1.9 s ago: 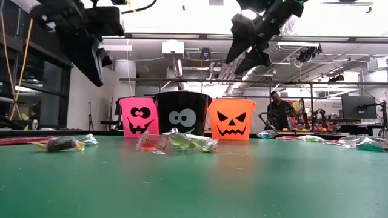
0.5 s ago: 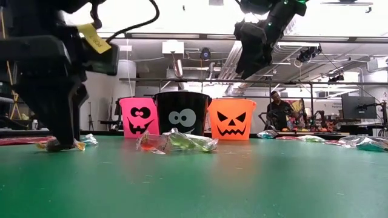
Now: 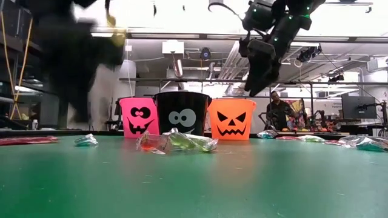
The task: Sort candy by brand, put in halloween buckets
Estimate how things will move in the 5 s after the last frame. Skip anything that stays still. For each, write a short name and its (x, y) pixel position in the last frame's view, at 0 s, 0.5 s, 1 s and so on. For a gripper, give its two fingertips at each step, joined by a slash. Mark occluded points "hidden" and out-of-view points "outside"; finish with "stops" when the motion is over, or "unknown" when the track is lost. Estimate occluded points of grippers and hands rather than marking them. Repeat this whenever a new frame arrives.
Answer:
robot's left gripper: (92, 123)/(92, 122) (154, 66)/(155, 66) (164, 80)/(164, 80) (132, 92)/(132, 92) (142, 114)/(142, 114) (155, 123)/(155, 123) (156, 136)/(156, 136) (156, 128)/(156, 128) (151, 121)/(151, 121) (150, 131)/(150, 131) (150, 130)/(150, 130)
robot's right gripper: (246, 92)/(251, 98) (223, 65)/(229, 75) (217, 45)/(224, 58) (211, 43)/(218, 55) (217, 50)/(217, 50) stops

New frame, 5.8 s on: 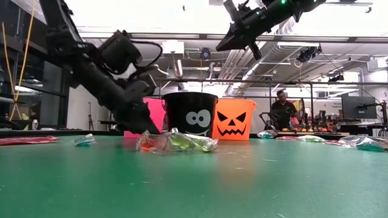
dark candy with yellow wrapper ends: hidden (136, 142) (136, 142) (136, 142) (137, 141) (149, 114) (165, 73) hidden hidden hidden hidden
robot's left gripper: (155, 146)/(155, 146) (152, 104)/(152, 104) (148, 112)/(134, 113) (149, 145)/(128, 148) (134, 155)/(132, 156) (156, 114)/(156, 114) (194, 50)/(194, 50) (199, 77)/(201, 75) (173, 42)/(175, 27) (132, 49)/(137, 31) (121, 8)/outside
robot's right gripper: (216, 50)/(216, 50) (216, 51)/(216, 51) (217, 51)/(217, 51) (218, 53)/(218, 53) (218, 54)/(218, 54) (217, 54)/(217, 54) (217, 53)/(217, 53) (214, 48)/(214, 48) (217, 32)/(217, 32) (222, 30)/(223, 34) (214, 59)/(223, 77)

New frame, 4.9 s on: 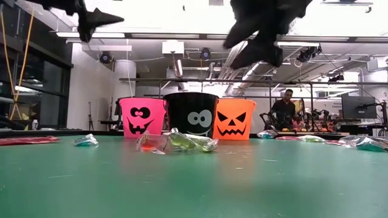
green wrapped candy: (202, 144) (205, 144) (199, 133) (182, 104) (165, 76) hidden hidden hidden hidden hidden hidden
teal wrapped candy: (267, 135) (267, 135) (267, 135) (267, 135) (267, 135) (267, 135) (267, 135) (267, 135) (267, 135) (268, 136) (258, 109)
robot's left gripper: (125, 19)/(124, 1) outside outside outside outside (109, 6)/outside (112, 8)/outside stops
robot's right gripper: (227, 50)/(234, 68) (187, 110)/(197, 117) (205, 151)/(212, 149) (172, 54)/(173, 54) (159, 65)/(159, 65) (150, 86)/(154, 90) (158, 65)/(166, 77) (228, 72)/(238, 74) (259, 118)/(274, 120) (263, 133)/(275, 134) (265, 118)/(266, 118)

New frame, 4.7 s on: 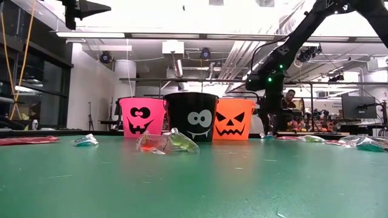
teal wrapped candy: (268, 136) (251, 91) (176, 69) hidden hidden hidden hidden hidden hidden hidden hidden
teal wrapped candy: (87, 141) (87, 141) (87, 141) (87, 141) (87, 141) (87, 141) (87, 141) (87, 141) (87, 141) (98, 114) (138, 61)
robot's left gripper: (113, 8)/outside (112, 9)/outside (112, 9)/outside (112, 9)/outside (112, 9)/outside (112, 12)/outside (118, 13)/outside (88, 92)/(69, 91) (102, 134)/(79, 136) (98, 128)/(96, 128) (142, 65)/(142, 65)
robot's right gripper: (267, 136)/(273, 137) (254, 92)/(254, 92) (185, 70)/(185, 70) (155, 83)/(155, 83) (147, 78)/(155, 87) (196, 74)/(204, 79) (258, 73)/(269, 82) (264, 78)/(275, 89) stops

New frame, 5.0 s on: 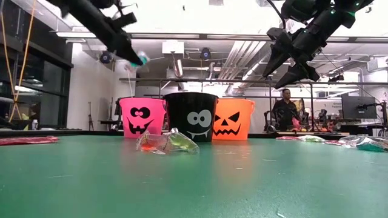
teal wrapped candy: (365, 144) (365, 144) (365, 144) (365, 144) (346, 133) (327, 122) (217, 58) hidden hidden hidden hidden
robot's left gripper: (142, 65)/(142, 65) (152, 76)/(155, 76) (145, 48)/(150, 38) (133, 4)/outside outside outside outside outside outside outside (142, 91)/(136, 84)
robot's right gripper: (264, 78)/(275, 89) (264, 78)/(275, 89) (282, 71)/(289, 85) (340, 106)/(359, 113) (356, 146)/(383, 144) (339, 139)/(342, 139) (208, 49)/(209, 49) (147, 65)/(148, 67) (136, 71)/(145, 82) (172, 64)/(181, 70) (230, 21)/(238, 27)

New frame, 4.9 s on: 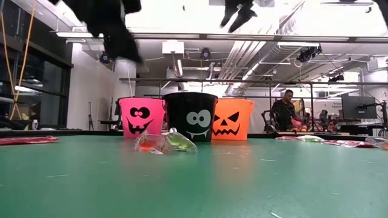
red wrapped candy: (149, 144) (146, 114) (142, 85) (138, 56) hidden hidden hidden hidden hidden hidden hidden
green wrapped candy: (312, 139) (312, 139) (312, 139) (312, 139) (312, 139) (312, 139) (312, 139) (308, 135) (280, 117) (208, 95) (150, 77)
robot's left gripper: (143, 65)/(141, 53) (157, 131)/(145, 132) (155, 127)/(155, 127) (132, 59)/(133, 59) (130, 90)/(135, 88) (139, 49)/(146, 35) (129, 11)/outside (135, 15)/outside (136, 14)/outside (138, 8)/outside (138, 7)/outside
robot's right gripper: (220, 29)/(228, 35) (252, 12)/(261, 16) (251, 10)/(260, 13) (251, 9)/(260, 13) (251, 10)/(260, 13) (263, 45)/(274, 44) (297, 124)/(311, 125) (303, 143)/(316, 142) (278, 110)/(279, 110) (197, 75)/(198, 75) (143, 75)/(144, 76)

